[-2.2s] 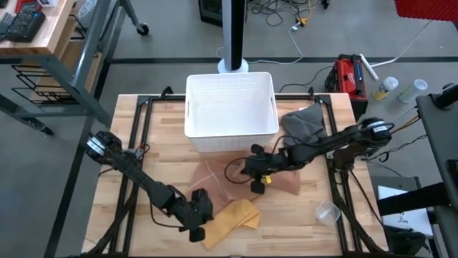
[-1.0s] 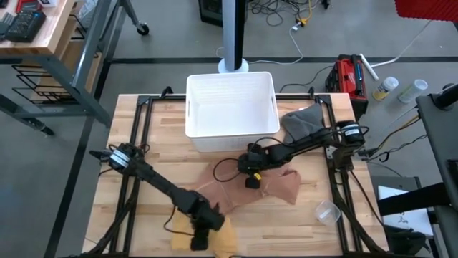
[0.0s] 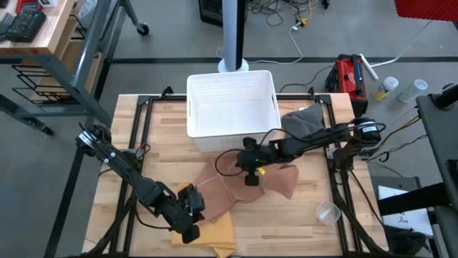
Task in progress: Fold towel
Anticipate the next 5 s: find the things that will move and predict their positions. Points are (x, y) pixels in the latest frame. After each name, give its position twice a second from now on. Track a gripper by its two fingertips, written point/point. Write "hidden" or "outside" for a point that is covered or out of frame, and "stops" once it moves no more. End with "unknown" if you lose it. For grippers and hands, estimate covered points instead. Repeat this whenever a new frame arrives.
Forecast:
left gripper: (201, 219)/(192, 197) (211, 201)/(198, 187) (213, 198)/(198, 185) (214, 195)/(198, 183) (222, 177)/(208, 172) (222, 187)/(212, 176) (224, 198)/(217, 182) (217, 205)/(212, 186) (213, 209)/(208, 192) (214, 204)/(204, 189) (217, 198)/(206, 185)
right gripper: (236, 166)/(236, 162) (235, 169)/(235, 166) (236, 170)/(237, 167) (238, 171)/(238, 168) (246, 170)/(246, 167) (254, 163)/(254, 160) (252, 162)/(252, 160) (254, 162)/(254, 159) (262, 164)/(262, 161) (262, 172)/(261, 162) (251, 187)/(248, 175)

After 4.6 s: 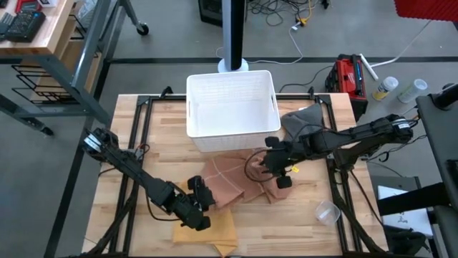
pink checked towel: (243, 179) (243, 178) (243, 178) (243, 178) (243, 179) (242, 182) (240, 184) (237, 183) (234, 179) (230, 175) (225, 170)
left gripper: (214, 203)/(203, 188) (218, 197)/(207, 184) (218, 198)/(207, 185) (217, 202)/(207, 188) (216, 199)/(208, 186) (216, 189)/(210, 181) (217, 179)/(213, 175) (213, 165)/(211, 162) (207, 147)/(205, 144) (200, 130)/(200, 127) (201, 125)/(200, 123)
right gripper: (262, 173)/(260, 163) (248, 190)/(245, 178) (229, 197)/(227, 185) (226, 192)/(224, 182) (228, 184)/(227, 176) (227, 181)/(226, 173) (225, 178)/(225, 170) (231, 178)/(231, 169) (243, 180)/(242, 168) (254, 183)/(254, 167) (246, 195)/(246, 181)

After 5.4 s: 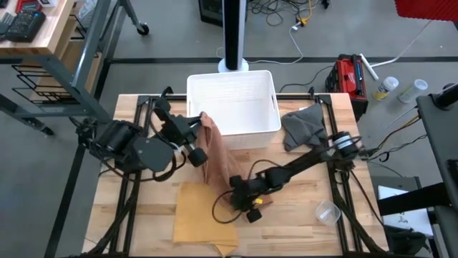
pink checked towel: (225, 168) (225, 166) (227, 175) (228, 180) (228, 178) (230, 173) (234, 165) (238, 157) (240, 178) (241, 204) (241, 200)
left gripper: (203, 120)/(202, 117) (205, 133)/(204, 130) (202, 147)/(201, 144) (201, 157)/(201, 154) (204, 158)/(203, 156) (198, 156)/(197, 153) (187, 150)/(186, 147) (175, 144)/(174, 141) (175, 180)/(174, 176) (182, 223)/(178, 213) (189, 220)/(180, 203)
right gripper: (232, 204)/(230, 189) (229, 199)/(227, 188) (245, 184)/(244, 177) (247, 180)/(247, 175) (230, 194)/(229, 188) (241, 189)/(240, 183) (271, 171)/(271, 166) (301, 153)/(301, 149) (308, 181)/(309, 178) (303, 216)/(304, 213) (301, 206)/(302, 203)

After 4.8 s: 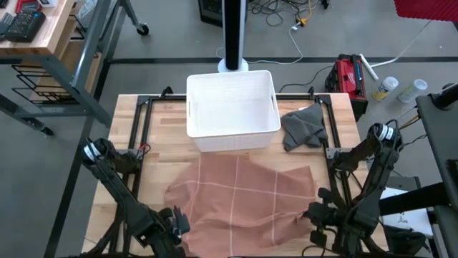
pink checked towel: (240, 206) (242, 191) (242, 180) (240, 179) stops
left gripper: (187, 231)/(177, 210) (192, 205)/(185, 194) (193, 184)/(189, 179) (182, 182)/(174, 172) (173, 182)/(161, 168) (169, 188)/(155, 176) (167, 194)/(153, 183) (174, 197)/(161, 188) (175, 201)/(163, 191) (172, 206)/(156, 195) (170, 205)/(158, 195)
right gripper: (302, 216)/(303, 213) (300, 191)/(301, 187) (298, 171)/(301, 167) (302, 172)/(304, 167) (304, 173)/(307, 168) (305, 175)/(309, 168) (306, 176)/(310, 168) (305, 176)/(310, 167) (304, 175)/(309, 166) (301, 178)/(307, 169) (297, 181)/(303, 173)

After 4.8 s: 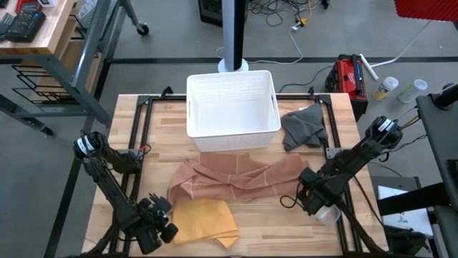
pink checked towel: (238, 178) (238, 178) (237, 179) (236, 181) (238, 182) (239, 182) (241, 190) (247, 218) (249, 211) (242, 203) (239, 190)
left gripper: (170, 208)/(153, 195) (172, 201)/(165, 196) (177, 205)/(172, 201) (174, 206)/(171, 203) (175, 202)/(170, 196) (178, 199)/(174, 194) (174, 203)/(172, 201) (160, 217)/(159, 214) (156, 218)/(154, 215) (163, 186)/(161, 184) (159, 180)/(158, 177)
right gripper: (298, 181)/(306, 171) (296, 183)/(300, 176) (295, 185)/(297, 181) (301, 192)/(303, 189) (304, 193)/(305, 190) (305, 193)/(306, 190) (308, 199)/(310, 196) (322, 195)/(323, 192) (334, 198)/(334, 195) (318, 188)/(320, 185) (316, 183)/(317, 180)

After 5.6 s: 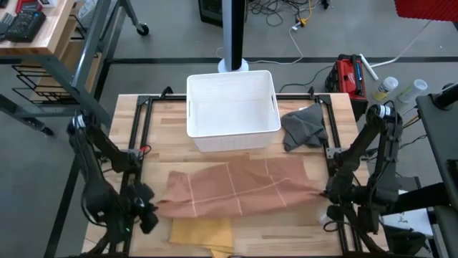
pink checked towel: (243, 188) (243, 192) (243, 192) (243, 192) (243, 192) (243, 192) (243, 192) (244, 193) (243, 195) (242, 200) (240, 202)
left gripper: (159, 209)/(157, 206) (155, 214)/(152, 211) (170, 215)/(160, 201) (172, 203)/(160, 188) (175, 205)/(165, 191) (178, 208)/(170, 193) (182, 212)/(176, 201) (189, 221)/(186, 216) (191, 237)/(188, 234) (184, 252)/(182, 249) (179, 253)/(176, 249)
right gripper: (319, 195)/(321, 192) (326, 201)/(327, 196) (314, 190)/(317, 183) (309, 182)/(313, 176) (307, 181)/(312, 174) (305, 180)/(310, 172) (303, 177)/(308, 170) (301, 172)/(305, 166) (296, 166)/(300, 160) (279, 158)/(282, 154) (266, 159)/(269, 156)

